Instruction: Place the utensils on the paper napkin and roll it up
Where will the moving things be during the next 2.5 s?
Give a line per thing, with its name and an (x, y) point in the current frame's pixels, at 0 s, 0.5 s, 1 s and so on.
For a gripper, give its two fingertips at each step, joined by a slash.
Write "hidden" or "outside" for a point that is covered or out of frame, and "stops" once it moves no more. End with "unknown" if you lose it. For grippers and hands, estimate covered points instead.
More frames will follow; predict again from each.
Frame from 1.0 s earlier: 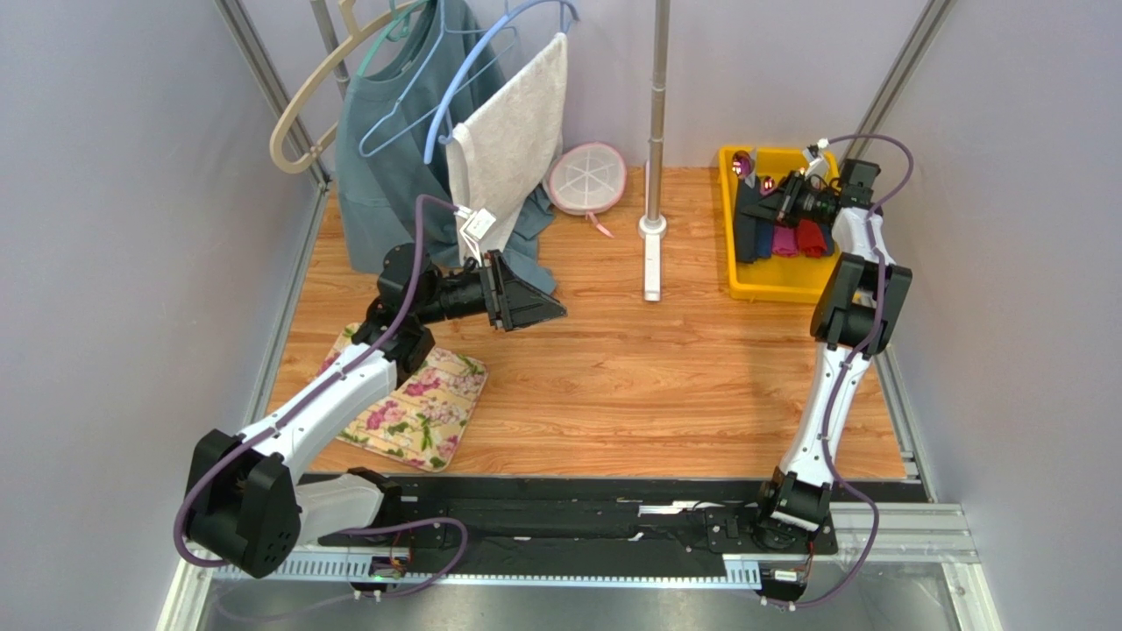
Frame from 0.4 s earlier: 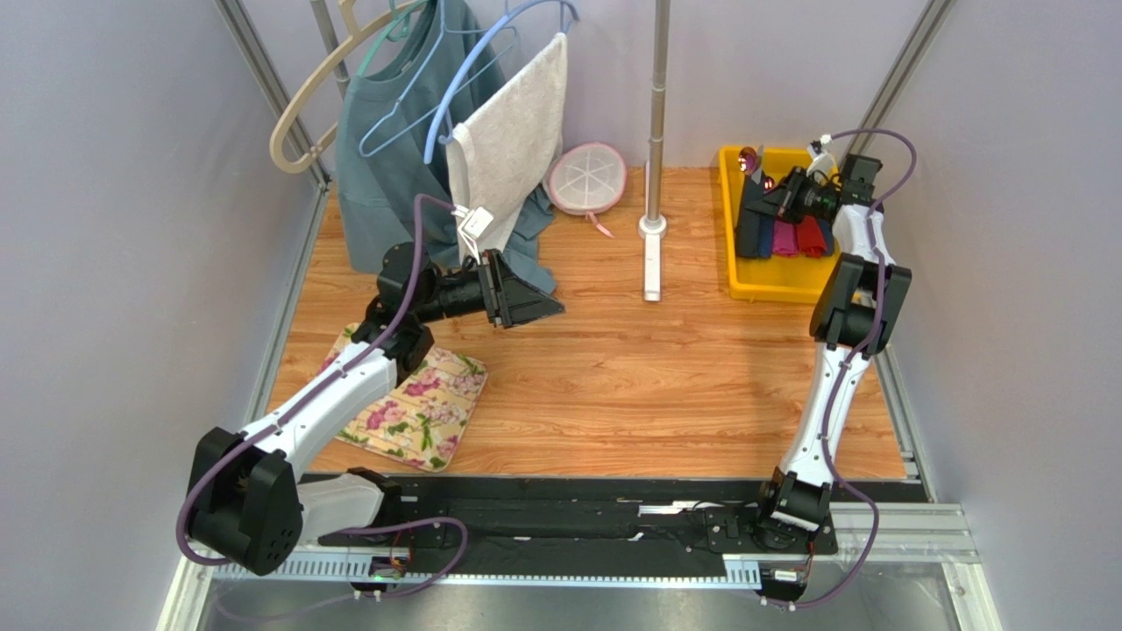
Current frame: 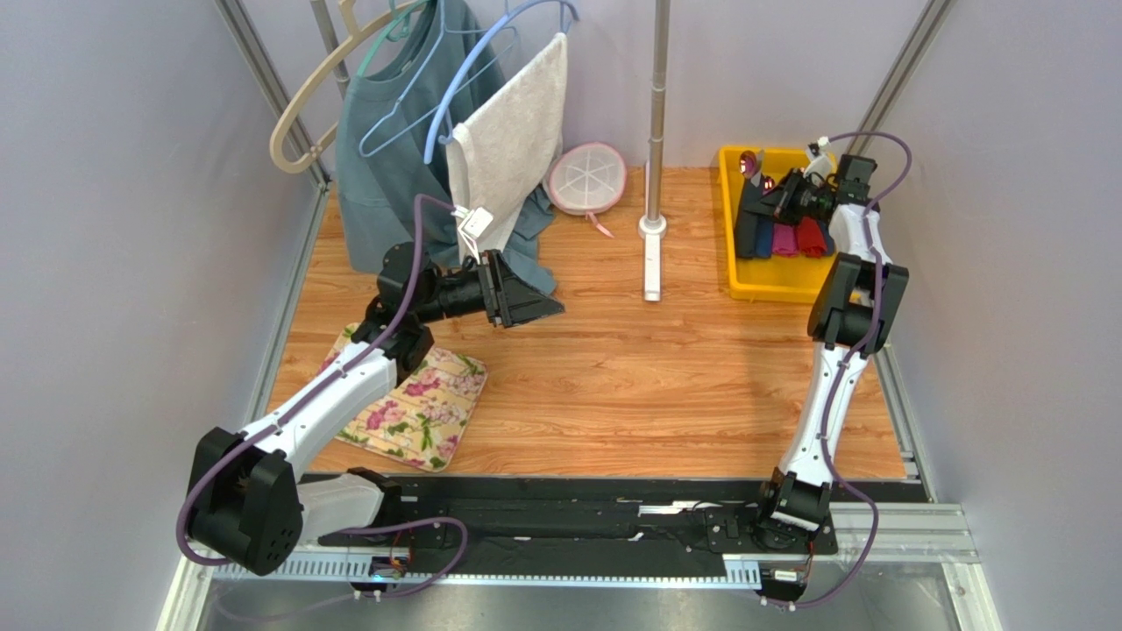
robot's left gripper: (556, 301)/(563, 305) (553, 301)/(560, 303) (552, 301)/(560, 302) (544, 305)/(554, 305) (523, 323)/(543, 329) (464, 329)/(498, 352)

